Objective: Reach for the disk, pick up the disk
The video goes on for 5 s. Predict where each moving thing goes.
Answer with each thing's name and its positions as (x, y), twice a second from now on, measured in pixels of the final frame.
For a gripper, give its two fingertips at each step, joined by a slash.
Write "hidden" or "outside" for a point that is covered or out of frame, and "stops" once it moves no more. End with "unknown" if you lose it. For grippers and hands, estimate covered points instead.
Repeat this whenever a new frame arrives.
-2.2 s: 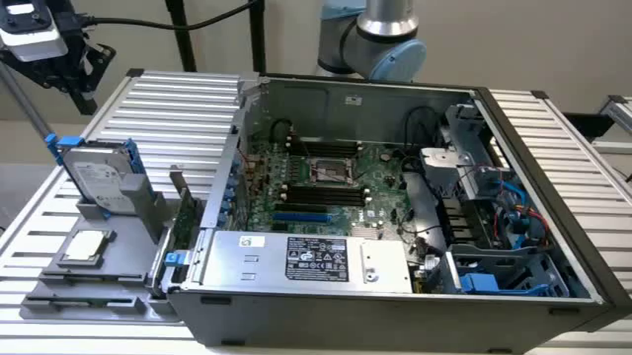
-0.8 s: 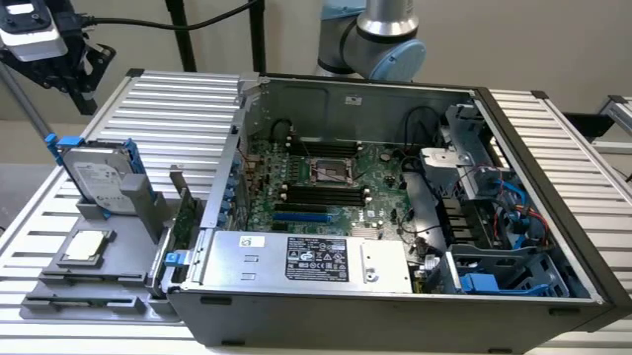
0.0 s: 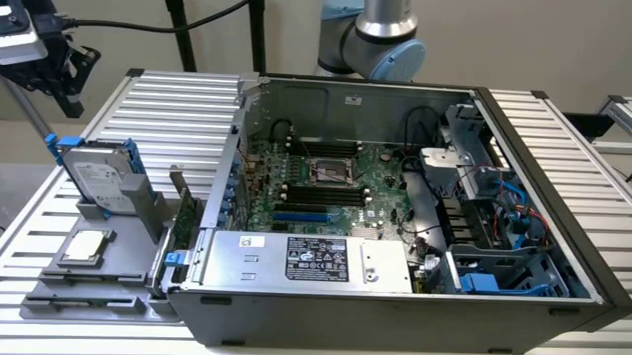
black robot gripper: (72, 116)/(80, 113) (68, 119)/(76, 115) (63, 121)/(71, 117) (59, 123)/(67, 119) (54, 125)/(62, 121) stops

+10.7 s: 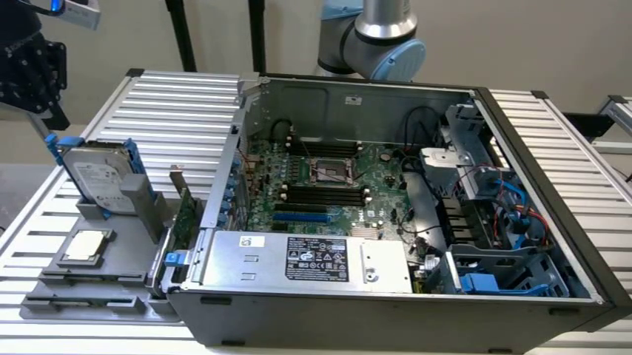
black robot gripper: (57, 129)/(65, 125) (54, 134)/(68, 121) (51, 138)/(71, 116) (56, 146)/(74, 121) (60, 153)/(78, 125) (63, 155)/(80, 130) (65, 159)/(82, 136) (68, 163)/(85, 141) (70, 166)/(87, 145) stops

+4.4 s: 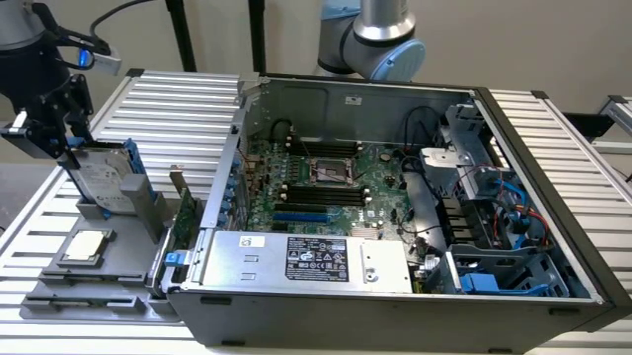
black robot gripper: (71, 168)/(88, 147) (72, 169)/(89, 149) (74, 170)/(88, 152) (77, 168)/(85, 156) (78, 167)/(83, 159) stops

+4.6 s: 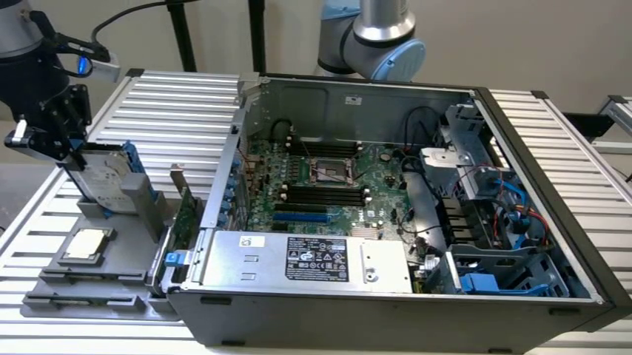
hard disk in blue caddy: (104, 178) (103, 177) (103, 176) (102, 175) (101, 174) (98, 169) (95, 163) (91, 153) (87, 141) (83, 127) (82, 116)
black robot gripper: (75, 170)/(80, 162) (75, 169)/(80, 161) (75, 168)/(79, 160) (74, 167)/(79, 159) (74, 165)/(79, 157) (71, 161)/(76, 153) (66, 153)/(71, 145) (58, 142)/(64, 134) (50, 128)/(56, 120) (42, 113)/(48, 106) (39, 102)/(45, 94)

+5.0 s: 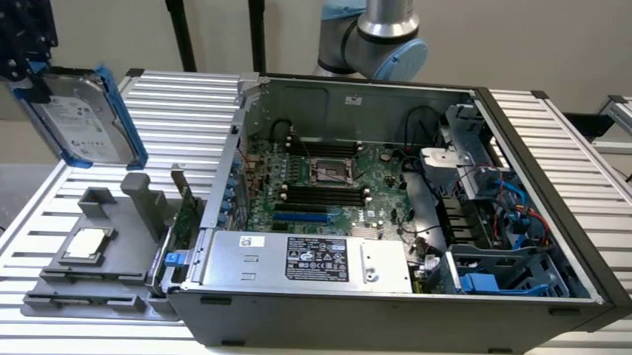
hard disk in blue caddy: (82, 116) (89, 100) (97, 85) (107, 70) (122, 64) (137, 57) (156, 52) (178, 49) (195, 48) (216, 50) (240, 51)
black robot gripper: (39, 102)/(45, 94) (45, 84)/(51, 76) (54, 67)/(59, 59) (64, 50)/(69, 43) (80, 42)/(85, 35) (96, 34)/(100, 27) (116, 28)/(120, 22) (139, 26)/(142, 19) (157, 26)/(160, 19) (180, 27)/(183, 20) (206, 28)/(208, 21)

